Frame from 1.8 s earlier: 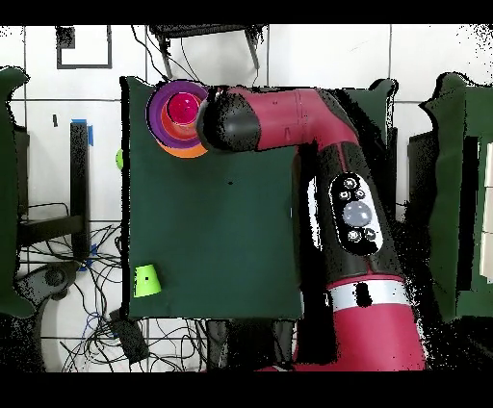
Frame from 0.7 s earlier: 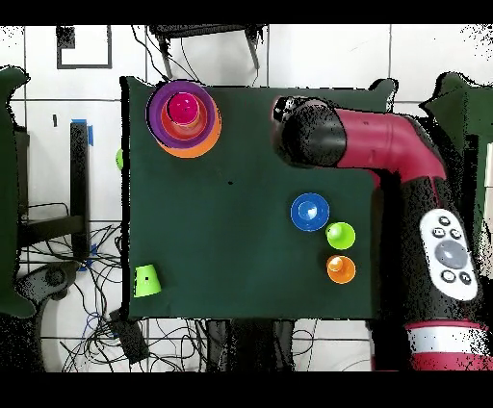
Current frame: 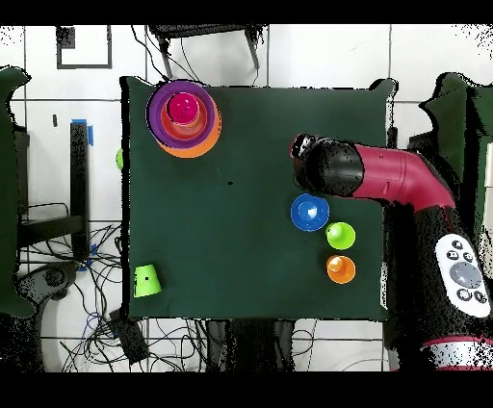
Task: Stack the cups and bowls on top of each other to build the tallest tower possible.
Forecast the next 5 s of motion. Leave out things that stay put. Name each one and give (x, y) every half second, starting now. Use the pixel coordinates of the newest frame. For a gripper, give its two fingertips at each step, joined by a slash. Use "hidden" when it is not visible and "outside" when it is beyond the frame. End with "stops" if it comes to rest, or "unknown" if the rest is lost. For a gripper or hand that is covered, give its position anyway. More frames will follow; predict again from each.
robot gripper: (297, 175)/(321, 182) (301, 184)/(325, 192) (306, 192)/(329, 200) (304, 197)/(327, 205) (298, 199)/(321, 208) (290, 198)/(313, 208) (279, 197)/(302, 207) (271, 201)/(294, 210) (269, 208)/(293, 217) (277, 211)/(300, 221) (284, 215)/(307, 224)

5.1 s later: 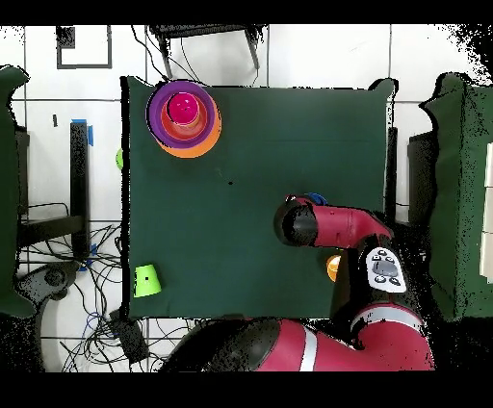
blue cup: (310, 212) (310, 212) (310, 212) (310, 212) (310, 212) (310, 212) (310, 212) (310, 212) (310, 212) (314, 210) (321, 212)
robot gripper: (285, 216)/(308, 225) (284, 220)/(307, 229) (283, 221)/(307, 230) (285, 219)/(308, 228) (283, 217)/(307, 226) (280, 213)/(303, 222) (274, 212)/(297, 221) (268, 214)/(292, 223) (271, 217)/(294, 226) (281, 217)/(303, 226) (293, 214)/(310, 222)

